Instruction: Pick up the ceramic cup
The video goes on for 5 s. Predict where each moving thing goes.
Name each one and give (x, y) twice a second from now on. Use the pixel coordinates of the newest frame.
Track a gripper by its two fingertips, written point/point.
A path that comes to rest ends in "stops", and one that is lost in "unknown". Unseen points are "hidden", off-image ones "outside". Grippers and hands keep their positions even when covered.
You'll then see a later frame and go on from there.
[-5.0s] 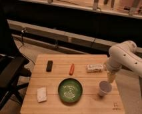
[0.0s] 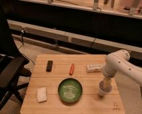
white cup: (105, 88) (105, 88) (105, 88) (105, 88) (105, 88) (105, 88) (104, 88) (104, 88) (106, 89) (111, 88) (108, 87)
robot's right gripper: (104, 87)/(100, 72) (104, 87)/(99, 72) (103, 87)/(98, 72) (102, 87)/(98, 72) (101, 87)/(97, 72) (101, 87)/(96, 72) (100, 86)/(96, 72) (99, 85)/(96, 74) (104, 84)/(102, 81) (111, 83)/(110, 82) (107, 82)/(106, 81)

